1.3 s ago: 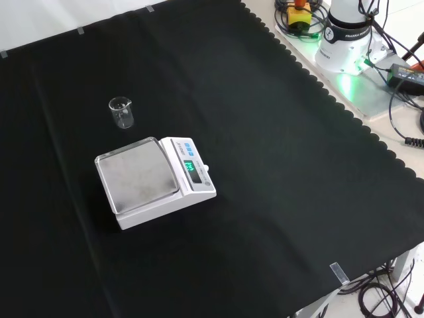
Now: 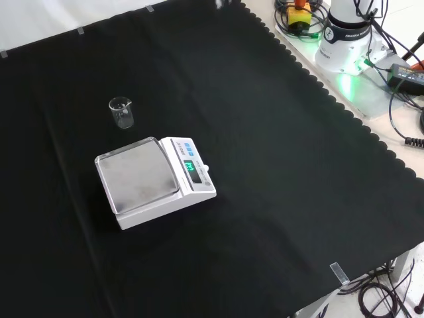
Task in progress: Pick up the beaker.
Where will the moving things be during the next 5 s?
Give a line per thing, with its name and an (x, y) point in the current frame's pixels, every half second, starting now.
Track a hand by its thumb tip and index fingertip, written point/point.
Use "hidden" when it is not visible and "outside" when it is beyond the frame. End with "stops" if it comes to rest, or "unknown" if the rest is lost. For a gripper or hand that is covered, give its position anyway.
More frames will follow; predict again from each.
white five-fingered robot hand: outside (180, 63)/(119, 44) (156, 87)/(99, 68) (124, 103)/(72, 82) (118, 108)/(68, 85) (118, 112)/(71, 86) (119, 115)/(73, 87) (121, 119)/(81, 95) (124, 123)/(90, 102) (131, 119)/(105, 107) (135, 117)/(114, 109)

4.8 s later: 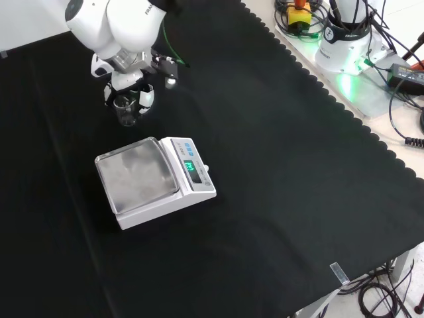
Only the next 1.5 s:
small clear glass beaker: (125, 111) (127, 112) (128, 109) (132, 102)
white five-fingered robot hand: (134, 117)/(114, 109) (137, 117)/(115, 109) (138, 115)/(116, 107) (143, 108)/(119, 99)

